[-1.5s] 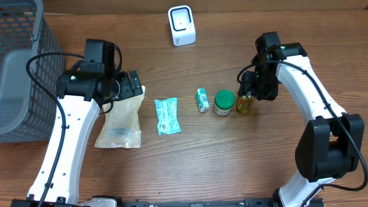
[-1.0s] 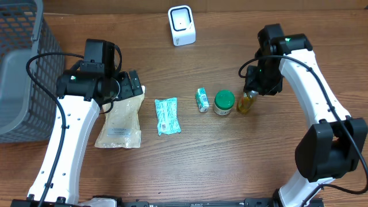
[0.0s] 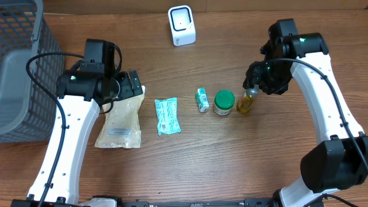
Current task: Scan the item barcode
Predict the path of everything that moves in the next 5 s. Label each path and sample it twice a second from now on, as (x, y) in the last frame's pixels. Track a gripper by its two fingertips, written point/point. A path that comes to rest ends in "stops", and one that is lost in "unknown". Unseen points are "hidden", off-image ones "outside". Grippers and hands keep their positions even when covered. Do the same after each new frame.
bottle of yellow liquid: (248, 99) (248, 100) (247, 100) (248, 102) (248, 104) (247, 93) (234, 97) (224, 109) (221, 114) (222, 105) (227, 76)
robot's right gripper: (245, 87)/(261, 90) (247, 92)/(261, 95) (241, 93)/(255, 96) (243, 94)/(257, 97) (247, 97)/(254, 98) (259, 84)/(267, 87) (235, 92)/(240, 95) (231, 105)/(235, 106) (227, 107)/(231, 108) (226, 99)/(230, 99) (233, 75)/(239, 74)

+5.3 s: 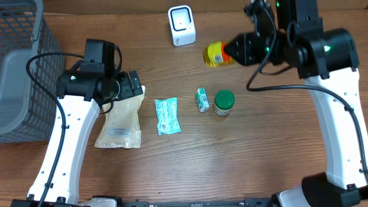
bottle of yellow liquid: (225, 53) hidden hidden hidden (181, 5) (181, 6) (190, 11) (234, 39) (278, 67) (289, 74) (289, 74)
robot's right gripper: (227, 49)/(235, 47) (193, 27)/(199, 23) (185, 4)/outside (181, 6)/outside (179, 6)/(182, 0) (180, 11)/(183, 5) (182, 9)/(186, 4) (237, 27)/(244, 24) (281, 64)/(289, 64) (275, 69)/(302, 70) (283, 54)/(312, 58)

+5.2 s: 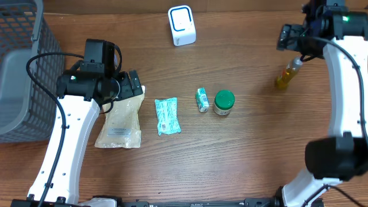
jar with green lid: (224, 102) (224, 102) (224, 102) (224, 102) (226, 105) (230, 106) (233, 106) stops
robot's right gripper: (275, 44)/(303, 49) (207, 77)/(227, 76) (180, 87)/(206, 80) (189, 90)/(208, 86) (192, 95)/(211, 92) (194, 98)/(213, 96) (194, 101)/(210, 99) (195, 101)/(209, 100) (195, 100)/(208, 99) (198, 101)/(205, 101) (198, 104)/(202, 103)

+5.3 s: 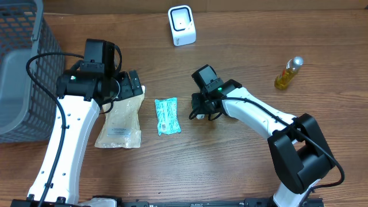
small teal tissue pack: (199, 107) (193, 114) (193, 114) (194, 113) (198, 111) (202, 109) (203, 109) (201, 110) (197, 111) (193, 112) (191, 112)
robot's right gripper: (198, 108)/(201, 108) (189, 115)/(196, 114) (186, 109)/(195, 108) (194, 112)/(197, 112) (201, 106)/(204, 105) (199, 106)/(209, 105) (208, 97)/(208, 97) (213, 104)/(213, 104) (211, 109)/(212, 109) (203, 110)/(205, 110) (197, 112)/(206, 111)

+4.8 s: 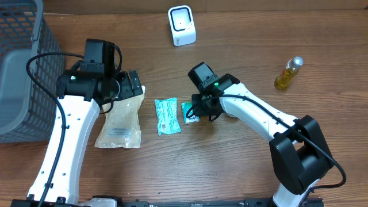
small teal tissue pack: (191, 112) (191, 112) (192, 112) (193, 111) (194, 109) (194, 109) (192, 111) (192, 112) (198, 109) (204, 107) (208, 107)
robot's right gripper: (198, 111)/(207, 110) (194, 112)/(203, 111) (195, 114)/(201, 113) (197, 111)/(202, 111) (199, 108)/(204, 107) (199, 107)/(204, 106) (201, 109)/(202, 109) (193, 106)/(193, 106) (200, 94)/(200, 94) (213, 99)/(213, 99) (216, 104)/(216, 104)

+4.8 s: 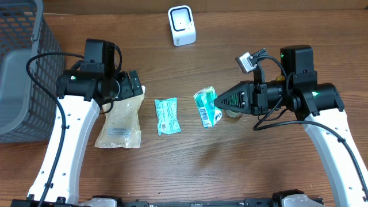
small teal tissue pack: (208, 107) (208, 107) (207, 93) (199, 55) (191, 16) (192, 53) (193, 56) (193, 56) hidden hidden (184, 23)
robot's right gripper: (216, 103)/(216, 103) (216, 104)/(216, 104) (215, 92)/(215, 92) (216, 52)/(216, 52) (197, 20)/(197, 20) (188, 11)/(188, 11) (193, 40)/(205, 36) (186, 46)/(202, 42) (190, 54)/(197, 52) (194, 51)/(194, 51) (188, 22)/(188, 22)

